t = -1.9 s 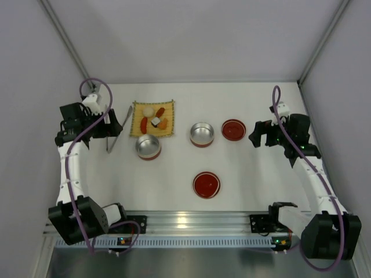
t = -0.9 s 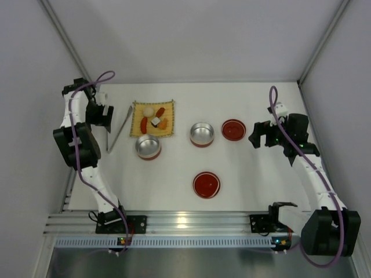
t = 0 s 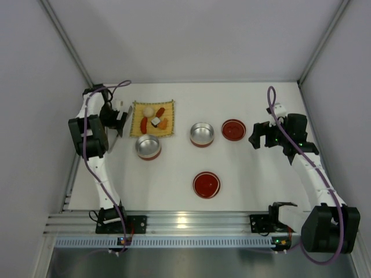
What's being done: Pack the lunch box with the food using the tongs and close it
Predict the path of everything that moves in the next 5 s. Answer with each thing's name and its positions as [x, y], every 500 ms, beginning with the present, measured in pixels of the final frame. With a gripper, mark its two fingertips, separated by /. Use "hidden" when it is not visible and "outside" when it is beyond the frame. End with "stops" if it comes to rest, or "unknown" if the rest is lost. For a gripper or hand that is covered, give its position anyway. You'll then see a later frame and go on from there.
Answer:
metal tongs: [115, 127] [115, 127] [119, 126] [110, 115] [111, 110] [122, 115] [132, 120] [132, 115] [135, 117] [136, 117] [132, 116]
robot's left gripper: [105, 135]/[121, 137] [107, 135]/[121, 137] [114, 136]/[122, 136] [107, 120]/[113, 119] [106, 116]/[114, 115] [115, 120]/[121, 120] [127, 125]/[134, 126] [126, 119]/[133, 119] [129, 121]/[137, 122] [132, 122]/[137, 122] [126, 107]/[130, 108]

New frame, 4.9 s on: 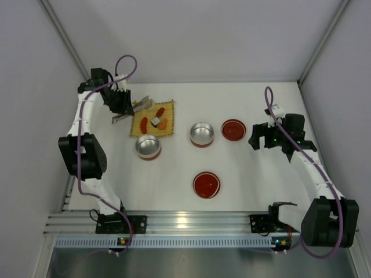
metal tongs: [133, 109] [131, 133] [127, 148] [125, 147] [124, 146] [125, 146] [124, 144] [127, 138] [131, 129] [134, 123] [134, 124]
round beige bun: [149, 104] [154, 129] [151, 144] [147, 145] stops
robot's left gripper: [130, 114]/[134, 115] [127, 130]/[130, 132] [123, 152]/[126, 154] [119, 153]/[123, 155] [119, 152]/[122, 153] [120, 153]/[125, 155] [118, 146]/[124, 150] [118, 132]/[125, 135] [127, 127]/[134, 129] stops

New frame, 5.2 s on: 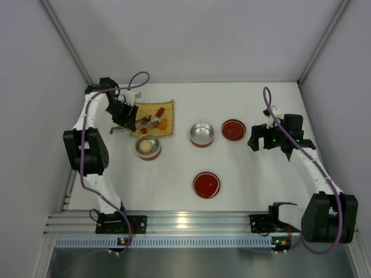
metal tongs: [134, 125] [136, 122] [129, 117] [124, 132] [121, 141] [122, 142] [125, 140] [125, 120] [127, 119] [125, 128] [130, 129]
black and white sushi piece: [155, 122] [156, 121] [151, 113] [149, 128] [149, 139] [150, 141] [152, 148] stops
robot's left gripper: [129, 128]/[135, 131] [132, 126]/[136, 128] [124, 120]/[128, 122] [117, 135]/[120, 140] [117, 142]/[120, 147] [118, 143]/[122, 148] [118, 139]/[124, 148] [119, 123]/[125, 127] [121, 123]/[128, 124] [119, 132]/[128, 132] [126, 133]/[132, 134]

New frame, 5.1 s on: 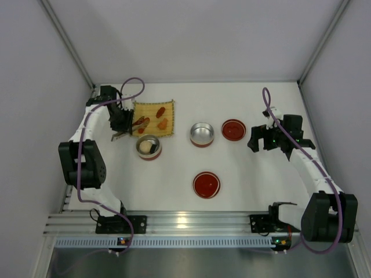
metal tongs: [131, 129] [129, 122] [139, 118] [161, 125] [183, 131] [186, 132] [188, 133] [187, 131] [188, 130] [185, 123] [169, 119]
long red sausage: [144, 125] [142, 118] [154, 116] [177, 124] [200, 132] stops
robot's left gripper: [126, 133]/[131, 134] [125, 129]/[130, 130] [134, 118]/[138, 118] [175, 127]/[179, 130] [179, 134]/[183, 137] [180, 137]/[184, 139] [181, 137]/[185, 139] [181, 134]/[185, 136] [180, 135]/[186, 139] [183, 123]/[189, 126] [150, 114]/[159, 118]

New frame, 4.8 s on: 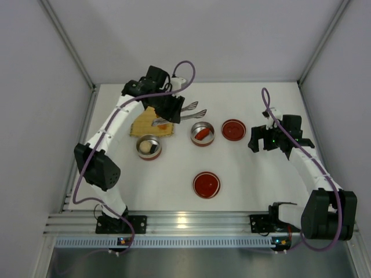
metal tongs: [180, 115] [149, 127] [143, 127] [145, 126] [146, 124] [149, 124] [160, 122] [171, 124] [183, 134] stops
orange fried food piece: [163, 124] [163, 124] [163, 124] [163, 123] [162, 122] [165, 121] [182, 119] [197, 121] [210, 134] stops
robot's left gripper: [172, 118]/[179, 122] [133, 130]/[142, 132] [135, 131]/[145, 133] [139, 127]/[148, 128] [141, 129]/[148, 129] [142, 128]/[147, 128] [141, 121]/[146, 123] [168, 129]/[172, 131] [179, 138]/[182, 139] [178, 135]/[181, 136] [177, 137]/[180, 137]

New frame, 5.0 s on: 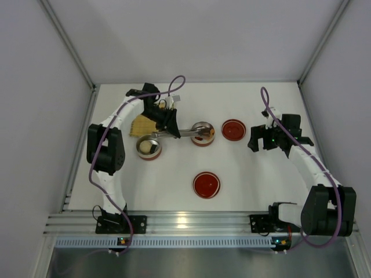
metal tongs: [181, 133] [180, 132] [177, 130] [178, 124] [164, 109] [148, 108] [145, 113] [146, 114] [146, 114] [147, 111] [168, 119]
long red sausage: [202, 134] [201, 133] [198, 128] stops
orange fried food piece: [209, 133] [206, 134] [201, 131] stops
small reddish-brown sausage: hidden hidden hidden hidden [161, 112] [161, 112] [161, 112] [161, 112] [161, 112] [163, 107] [186, 115]
steel bowl with red base: [202, 134] [201, 133] [198, 129] stops
robot's left gripper: [177, 137]/[180, 137] [175, 137]/[178, 136] [172, 134]/[176, 134] [171, 131]/[177, 133] [165, 114]/[171, 116] [136, 113]/[143, 114] [139, 117]/[146, 119] [141, 119]/[146, 121] [141, 119]/[146, 120] [144, 116]/[149, 117] [169, 124]/[173, 126]

